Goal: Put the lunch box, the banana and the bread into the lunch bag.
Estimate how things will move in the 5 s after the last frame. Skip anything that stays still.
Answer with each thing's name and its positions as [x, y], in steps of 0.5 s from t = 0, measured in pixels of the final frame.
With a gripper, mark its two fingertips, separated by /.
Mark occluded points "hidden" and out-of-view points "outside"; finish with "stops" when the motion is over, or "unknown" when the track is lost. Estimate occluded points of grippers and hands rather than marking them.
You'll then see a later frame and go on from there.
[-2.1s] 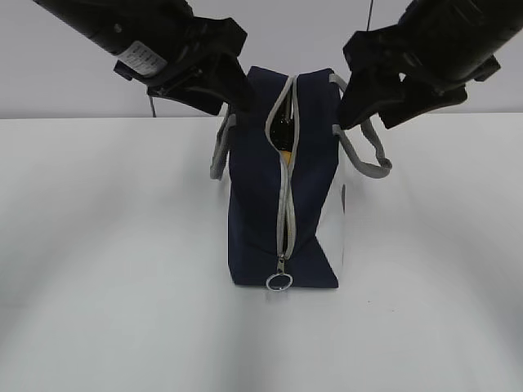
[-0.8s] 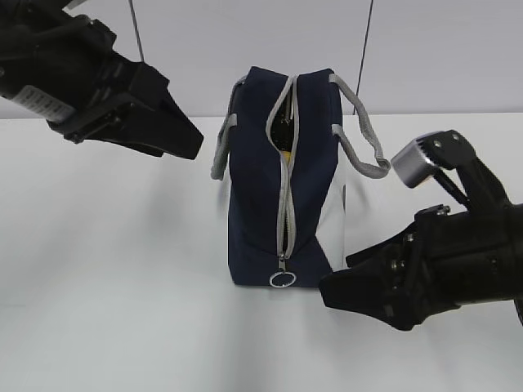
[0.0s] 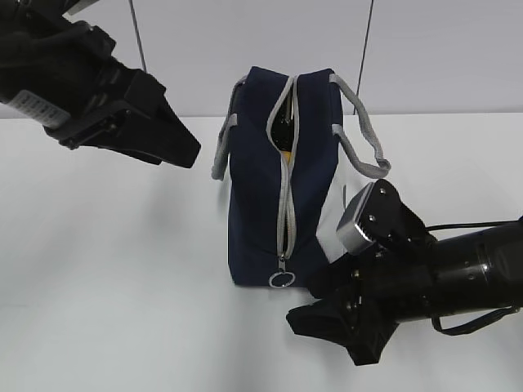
robot's right gripper: [290, 331]/[302, 296] [277, 330]/[289, 298] [275, 330]/[287, 299] [272, 327]/[284, 297] [267, 314]/[280, 285] [269, 314]/[281, 285] [269, 305]/[282, 276] [270, 305]/[280, 283] [271, 303]/[279, 284] [269, 290]/[275, 280] [273, 284]/[273, 283]

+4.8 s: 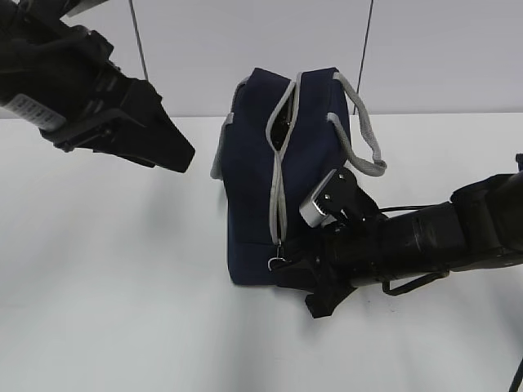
navy lunch bag with grey zipper: [284, 180] [286, 180] [287, 180] [287, 180] [288, 179] [288, 170] stops
robot's left gripper: [167, 159]/[192, 163] [166, 160]/[191, 163] [165, 160]/[190, 164] [164, 160]/[189, 164] [164, 160]/[189, 164] [166, 153]/[191, 157] [166, 149]/[190, 154] [193, 127]/[217, 131] [242, 126]/[272, 127] [240, 130]/[271, 130] [266, 156]/[267, 156]
robot's right gripper: [271, 285]/[272, 281] [275, 289]/[275, 288] [287, 289]/[287, 289] [300, 288]/[300, 288] [302, 260]/[302, 260] [284, 195]/[284, 195] [283, 132]/[283, 132] [289, 94]/[289, 94] [288, 98]/[288, 98] stops

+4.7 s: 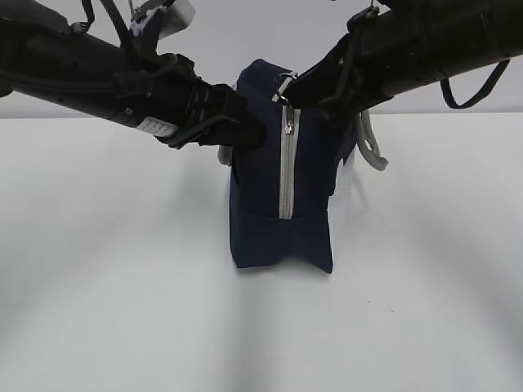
navy lunch bag with grey zipper: [289, 165] [291, 167] [292, 170] [293, 172] [293, 173] [293, 175] [293, 176] [293, 187] [291, 191] [286, 197] [279, 204]
robot's left gripper: [249, 138]/[270, 137] [268, 160]/[269, 160] [270, 161]/[270, 161] [271, 167]/[271, 167] [272, 171]/[272, 171] [272, 169]/[272, 169] [273, 172]/[273, 172] [272, 179]/[272, 180] [271, 183]/[271, 183] [227, 166]/[256, 154] [190, 79]/[213, 41]
robot's right gripper: [288, 98]/[288, 98] [290, 92]/[290, 92] [290, 59]/[290, 59] [306, 77]/[306, 77] [290, 78]/[290, 78] [293, 69]/[293, 69] [301, 56]/[301, 56] [299, 55]/[299, 55] [292, 84]/[292, 84] stops

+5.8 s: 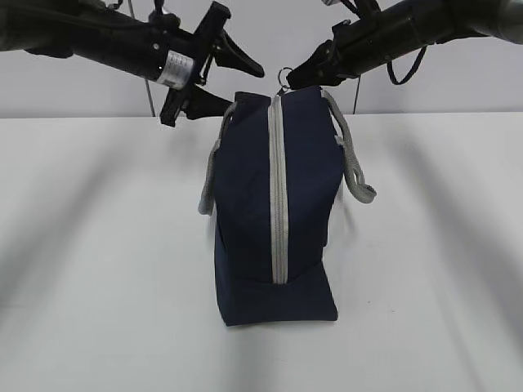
navy lunch bag with grey zipper: [277, 206] [278, 206] [280, 205] [286, 206] [292, 205] [291, 201] [289, 198] [279, 198] [270, 199] stops
robot's left gripper: [246, 107]/[264, 76] [258, 107]/[265, 95] [267, 93]/[267, 92] [278, 92]/[278, 92] [282, 85]/[282, 85] [282, 70]/[283, 70] [273, 79]/[283, 65] [226, 100]/[256, 73] [132, 83]/[174, 73] [66, 42]/[120, 46] outside/[32, 99]
robot's right gripper: [289, 85]/[289, 85] [289, 85]/[289, 85] [289, 82]/[289, 82] [285, 86]/[285, 86] [284, 97]/[284, 97] [290, 106]/[290, 106] [287, 104]/[290, 101] [279, 58]/[294, 56] [311, 52]/[337, 64] [347, 85]/[382, 91] [442, 119]/[489, 120]

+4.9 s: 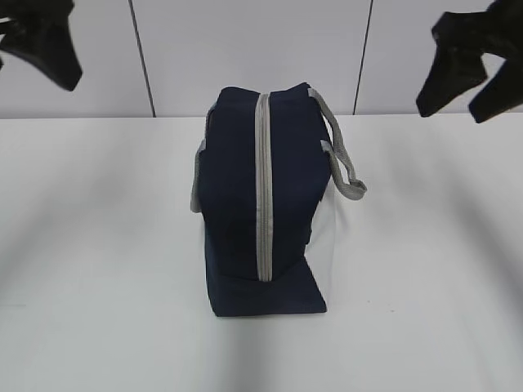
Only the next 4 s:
robot's left gripper: [8, 72]/[68, 78] outside outside outside outside outside outside stops
robot's right gripper: [416, 110]/[460, 112] outside outside outside outside outside outside outside outside

